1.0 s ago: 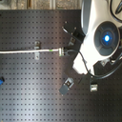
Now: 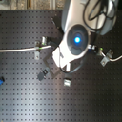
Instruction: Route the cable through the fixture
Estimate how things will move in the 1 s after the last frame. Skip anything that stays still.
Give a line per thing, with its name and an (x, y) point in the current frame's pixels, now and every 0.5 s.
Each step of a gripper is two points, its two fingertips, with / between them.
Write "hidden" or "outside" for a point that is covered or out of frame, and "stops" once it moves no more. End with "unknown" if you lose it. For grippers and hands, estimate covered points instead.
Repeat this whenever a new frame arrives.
white cable: (62, 47) (62, 43) (61, 43)
robot's right gripper: (70, 49)/(71, 48) (68, 42)/(69, 41) (66, 41)/(67, 40)

